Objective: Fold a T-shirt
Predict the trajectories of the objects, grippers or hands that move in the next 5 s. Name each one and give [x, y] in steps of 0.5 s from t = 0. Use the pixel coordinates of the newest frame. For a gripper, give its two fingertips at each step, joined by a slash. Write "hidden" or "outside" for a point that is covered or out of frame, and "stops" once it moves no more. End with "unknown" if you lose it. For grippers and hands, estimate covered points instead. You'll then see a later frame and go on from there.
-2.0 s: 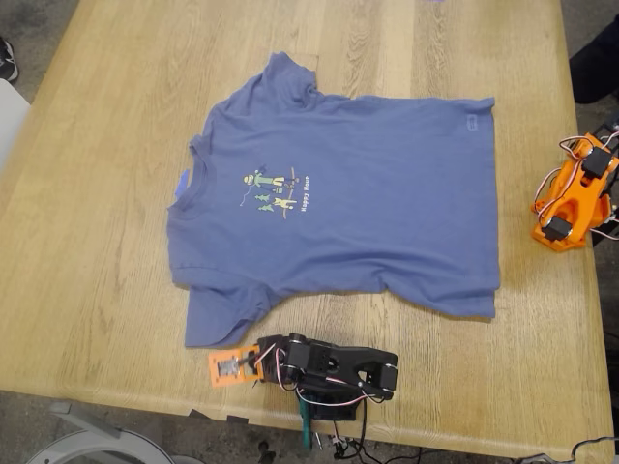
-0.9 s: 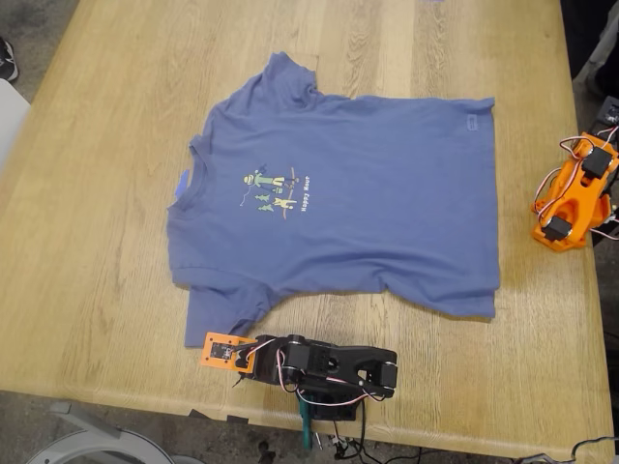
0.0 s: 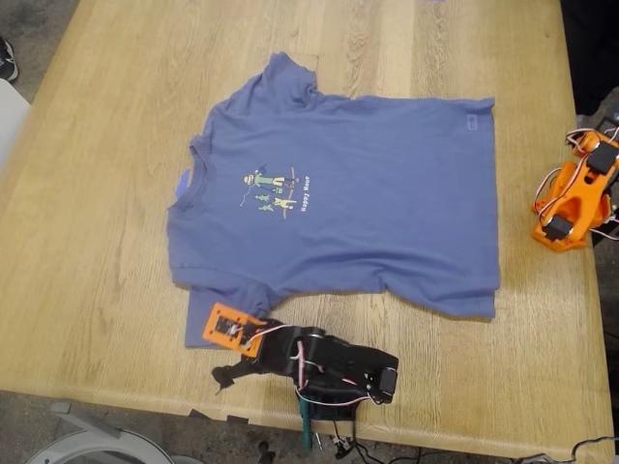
left gripper: [220, 379]/[239, 343] [207, 335]/[239, 298] [213, 267]/[250, 233] [188, 254]/[225, 221] [179, 249]/[211, 218] [174, 248]/[206, 218] [167, 250]/[200, 220] [173, 243]/[199, 220] [182, 232]/[196, 222] [198, 237]/[205, 231] [237, 234]/[244, 229]
right gripper: [571, 140]/[577, 144] [561, 87]/[557, 94] [496, 94]/[482, 109] [421, 120]/[415, 135] [380, 151]/[376, 173] [356, 176]/[353, 202] [348, 188]/[345, 212] [354, 198]/[351, 221] [359, 208]/[356, 230] [356, 220]/[356, 241] [353, 211]/[352, 229]

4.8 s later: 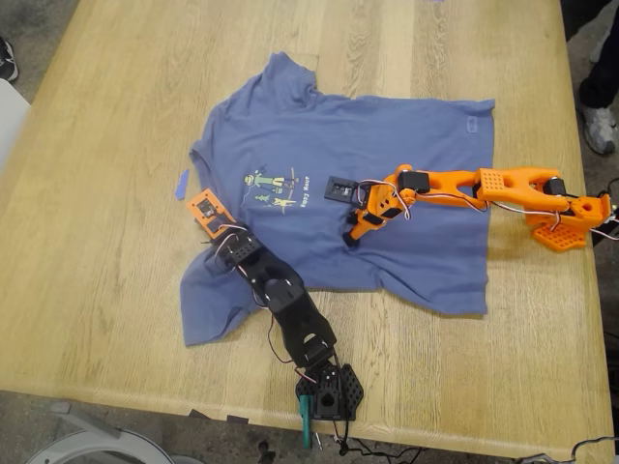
blue T-shirt: [336, 198] [351, 189] [366, 180] [374, 175] [377, 174] [378, 174] [377, 173] [377, 173] [377, 172] [376, 168] [372, 161]
left gripper: [214, 240]/[221, 233] [271, 226]/[279, 222] [328, 212]/[337, 212] [391, 213]/[400, 215] [429, 225]/[439, 229] [426, 231]/[451, 242] [412, 231]/[455, 248] [415, 225]/[450, 238] [418, 214]/[441, 222] [417, 197]/[427, 200] [405, 180]/[415, 183]
right gripper: [350, 221]/[349, 241] [357, 196]/[357, 211] [363, 170]/[364, 180] [363, 160]/[366, 168] [362, 159]/[366, 167] [363, 158]/[367, 165] [364, 156]/[368, 164] [364, 156]/[368, 164] [365, 155]/[369, 163] [367, 147]/[370, 155] [371, 132]/[371, 140]

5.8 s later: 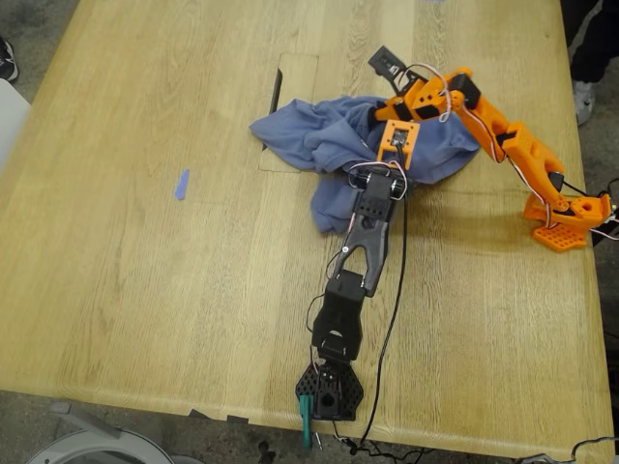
blue T-shirt: [366, 150] [362, 150] [368, 139] [398, 126] [440, 111] [489, 111] [524, 138] [494, 162] [430, 185] [407, 197] [389, 198]
left gripper: [385, 155]/[395, 157] [367, 135]/[379, 136] [367, 128]/[381, 130] [385, 128]/[400, 131] [408, 128]/[427, 132] [454, 148]/[473, 154] [502, 188]/[517, 195] [476, 191]/[489, 197] [397, 173]/[409, 176] [346, 186]/[358, 186] [308, 187]/[318, 186]
right gripper: [377, 107]/[373, 116] [395, 74]/[390, 82] [416, 36]/[412, 46] [449, 15]/[445, 23] [492, 3]/[488, 5] [556, 0]/[552, 7] [583, 22]/[579, 34] [543, 60]/[538, 72] [469, 95]/[465, 107] [426, 103]/[423, 115] [375, 106]/[372, 116]

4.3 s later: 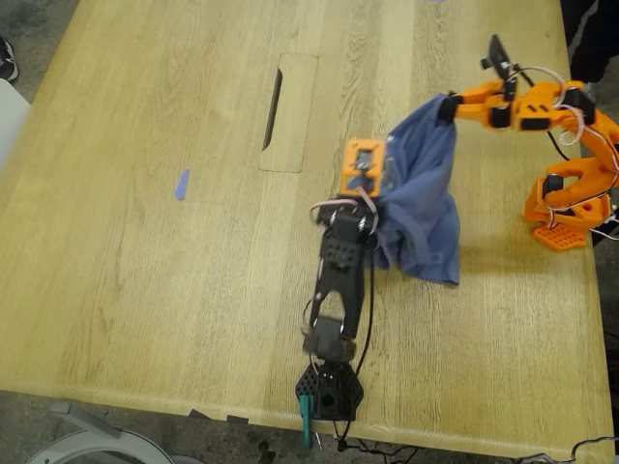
blue T-shirt: [414, 195] [396, 199] [379, 196] [369, 192] [358, 187] [360, 190] [371, 198] [381, 205] [383, 217] [394, 227] [398, 232]
left gripper: [365, 184]/[376, 186] [319, 188]/[330, 188] [290, 186]/[301, 183] [284, 189]/[294, 185] [277, 192]/[288, 188] [292, 200]/[303, 197] [322, 212]/[332, 211] [351, 223]/[362, 224] [384, 236]/[395, 239] [417, 273]/[427, 278] [418, 296]/[427, 303]
right gripper: [447, 102]/[443, 113] [396, 106]/[393, 117] [343, 105]/[340, 115] [339, 100]/[336, 109] [334, 94]/[332, 103] [350, 97]/[349, 106] [380, 107]/[380, 115] [409, 116]/[412, 124] [449, 156]/[452, 163] [462, 180]/[465, 188] [472, 189]/[472, 199]

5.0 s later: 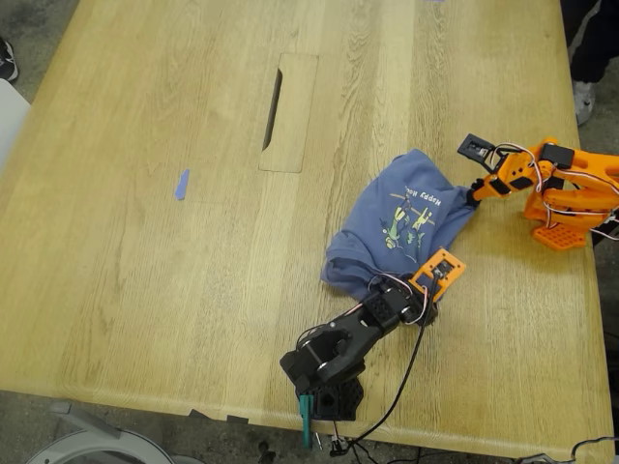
left gripper: [418, 296]/[427, 303] [388, 265]/[432, 299] [386, 255]/[438, 293] [356, 261]/[426, 283] [426, 254]/[438, 261] [400, 243]/[411, 246] [357, 267]/[367, 268] [373, 243]/[383, 245] [362, 247]/[373, 249] [332, 256]/[343, 255] [269, 296]/[276, 290]
right gripper: [472, 189]/[472, 199] [476, 186]/[476, 194] [488, 168]/[478, 188] [488, 163]/[479, 185] [444, 166]/[445, 176] [419, 186]/[422, 194] [429, 178]/[432, 186] [420, 174]/[422, 182] [431, 179]/[433, 186] [451, 152]/[452, 159] [516, 120]/[516, 128]

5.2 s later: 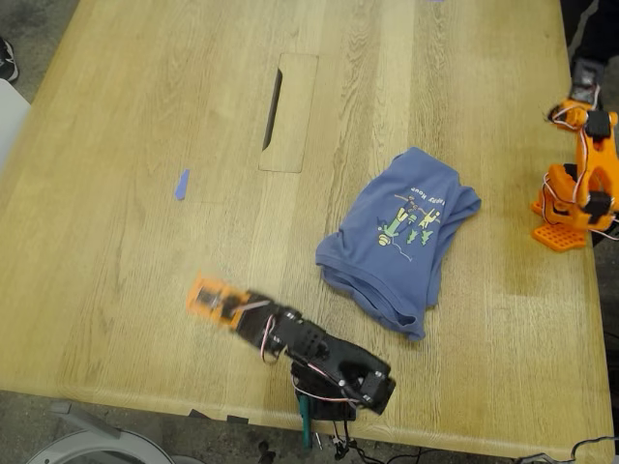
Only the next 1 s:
left gripper: [237, 322]/[241, 313] [245, 382]/[245, 373] [254, 387]/[254, 378]
right gripper: [553, 112]/[553, 120] [569, 147]/[574, 152] [571, 149]/[577, 153]

